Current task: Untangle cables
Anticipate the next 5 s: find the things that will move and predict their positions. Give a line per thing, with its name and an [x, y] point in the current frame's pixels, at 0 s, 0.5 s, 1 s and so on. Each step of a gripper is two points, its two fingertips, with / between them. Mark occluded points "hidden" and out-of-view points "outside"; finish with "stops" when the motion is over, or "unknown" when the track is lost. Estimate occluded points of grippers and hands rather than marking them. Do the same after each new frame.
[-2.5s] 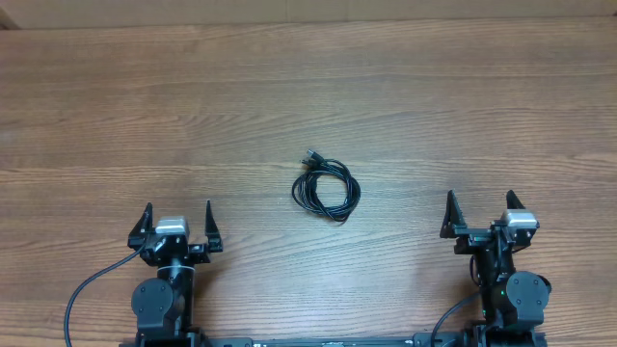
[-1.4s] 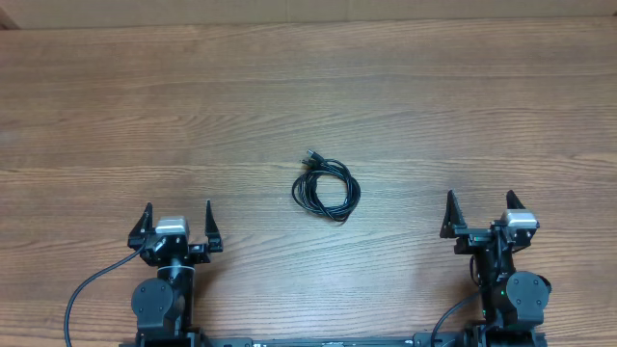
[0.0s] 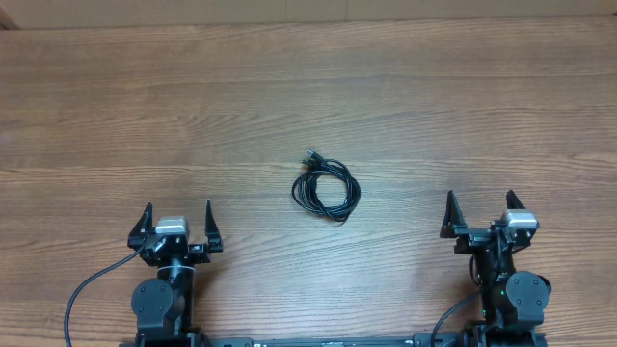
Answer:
robot's left gripper: [153, 205]/[207, 203] [153, 205]/[207, 203] [153, 205]/[207, 203] [153, 205]/[207, 203] [153, 205]/[207, 203] [153, 205]/[207, 203] [153, 205]/[207, 203] [174, 194]/[228, 203] [150, 196]/[218, 214] [178, 167]/[239, 199] [219, 192]/[249, 212]
robot's right gripper: [451, 193]/[504, 193] [451, 193]/[504, 193] [451, 193]/[504, 193] [451, 193]/[504, 193] [451, 193]/[504, 193] [451, 193]/[504, 193] [453, 192]/[507, 191] [453, 188]/[509, 183] [485, 192]/[563, 179] [463, 212]/[529, 185] [447, 248]/[503, 203]

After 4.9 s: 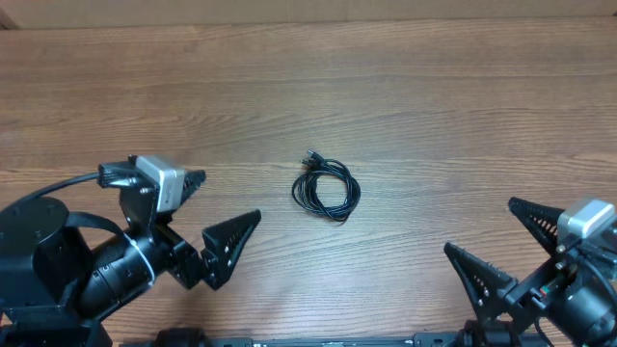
black cable bundle: [326, 188] [326, 188] [326, 188] [326, 188] [326, 188] [326, 188] [341, 190] [350, 191] [351, 192] [361, 194] [367, 196]
robot's left gripper: [209, 180]/[258, 214] [201, 189]/[253, 215] [225, 184]/[266, 186] [267, 175]/[304, 179] [282, 164]/[320, 171] [279, 174]/[317, 177] [302, 180]/[325, 182] [318, 185]/[328, 186] [304, 188]/[341, 194] [328, 195]/[334, 197] [312, 194]/[350, 202]
robot's right gripper: [449, 246]/[505, 202] [451, 242]/[510, 201] [453, 232]/[513, 194] [453, 231]/[514, 192] [453, 232]/[513, 194] [451, 235]/[510, 195] [450, 236]/[508, 196] [450, 236]/[508, 196] [450, 236]/[508, 196] [450, 236]/[508, 196] [451, 221]/[509, 191]

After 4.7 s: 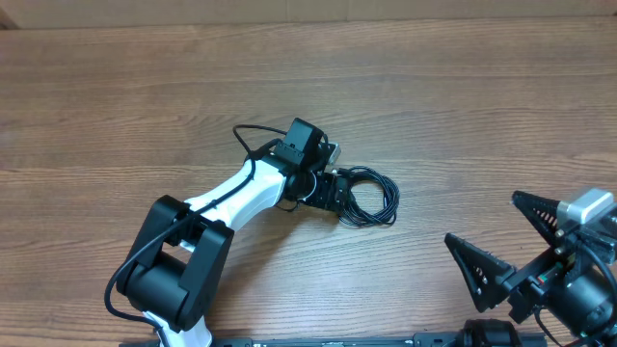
black cable bundle: [367, 196] [367, 196] [367, 196] [365, 196] [351, 182] [330, 162] [326, 155] [334, 157] [339, 172] [343, 169] [342, 165]
robot's left gripper: [314, 192]/[349, 200] [315, 196]/[352, 205] [330, 194]/[347, 201] [322, 189]/[346, 196] [334, 191]/[334, 191] [312, 154]/[312, 154] [300, 150]/[301, 150] [310, 153]/[310, 153] [317, 166]/[317, 166] [323, 160]/[323, 160] [325, 156]/[325, 157]
robot's right gripper: [451, 235]/[509, 196] [454, 215]/[513, 186] [449, 219]/[506, 188] [444, 224]/[498, 190] [444, 225]/[498, 190] [445, 213]/[500, 185] [418, 196]/[457, 178] [367, 236]/[380, 198] [349, 217]/[360, 174] [351, 210]/[358, 179] [353, 199]/[354, 193]

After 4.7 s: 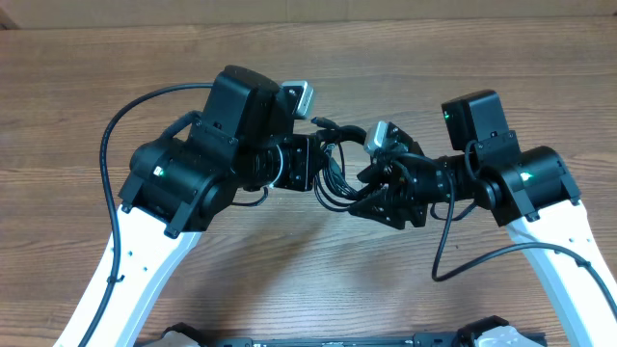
black cable bundle: [343, 167] [341, 164] [335, 159] [319, 159] [305, 170] [307, 172] [312, 170] [317, 165] [323, 159] [327, 156] [336, 149]
robot's left gripper: [324, 159]/[324, 159] [325, 156]/[325, 156] [302, 159]/[302, 159] [300, 159]/[300, 159] [300, 159]/[300, 159] [302, 152]/[302, 152] [310, 158]/[310, 158] [319, 145]/[319, 145] [318, 144]/[319, 144] [322, 141]/[322, 141] [309, 142]/[309, 142]
robot's right gripper: [351, 211]/[357, 182] [353, 197]/[353, 196] [365, 164]/[365, 164] [386, 144]/[405, 136] [372, 175]/[387, 155] [343, 217]/[352, 192] [346, 195]/[361, 170] [350, 173]/[364, 157] [347, 165]/[365, 149] [349, 159]/[361, 149] [367, 145]/[367, 145]

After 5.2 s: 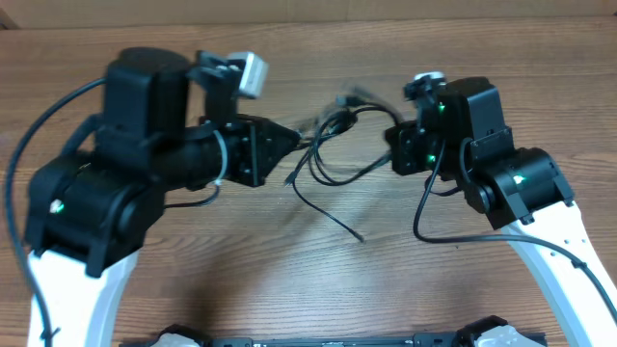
black cable bundle: [339, 147] [380, 134] [363, 144] [327, 169] [318, 170] [323, 163] [333, 147] [345, 133] [341, 136] [341, 143] [334, 141]
robot's left gripper: [293, 137]/[293, 137] [275, 145]/[277, 145] [248, 158]/[265, 158] [249, 144]/[267, 141] [253, 150]/[277, 148] [269, 141]/[291, 143] [286, 145]/[304, 152] [309, 139]/[325, 152] [330, 141]/[330, 142] [323, 150]/[324, 150] [287, 143]/[287, 143]
robot's right gripper: [393, 135]/[393, 135] [431, 127]/[431, 127] [380, 101]/[380, 101] [334, 97]/[334, 97] [324, 106]/[324, 106] [322, 96]/[322, 96] [348, 63]/[348, 63] [353, 54]/[353, 54] [357, 48]/[357, 48] [362, 51]/[362, 51] [444, 31]/[444, 31]

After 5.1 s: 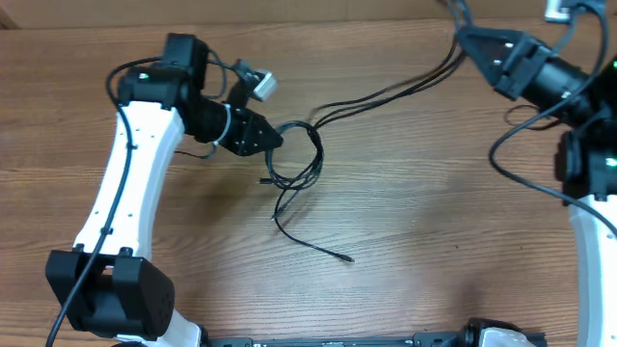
black cable bundle: [333, 140] [265, 162] [281, 170] [294, 183] [305, 192] [305, 187] [316, 179] [355, 160] [386, 145] [380, 149] [359, 156]
robot's left gripper: [280, 141]/[280, 141] [243, 137]/[243, 137] [269, 147]/[269, 148] [288, 159]/[288, 159] [306, 167]/[306, 167] [308, 153]/[308, 153] [295, 148]/[295, 148] [282, 150]/[282, 150] [279, 155]/[279, 155] stops
robot's right gripper: [462, 34]/[462, 34] [505, 46]/[515, 50] [418, 112]/[428, 107] [358, 163]/[376, 132] [324, 177]/[334, 140] [310, 194]/[310, 193] [339, 156]/[339, 156] [422, 108]/[422, 108] [515, 92]/[515, 92] [522, 85]/[522, 85] [419, 105]/[419, 105]

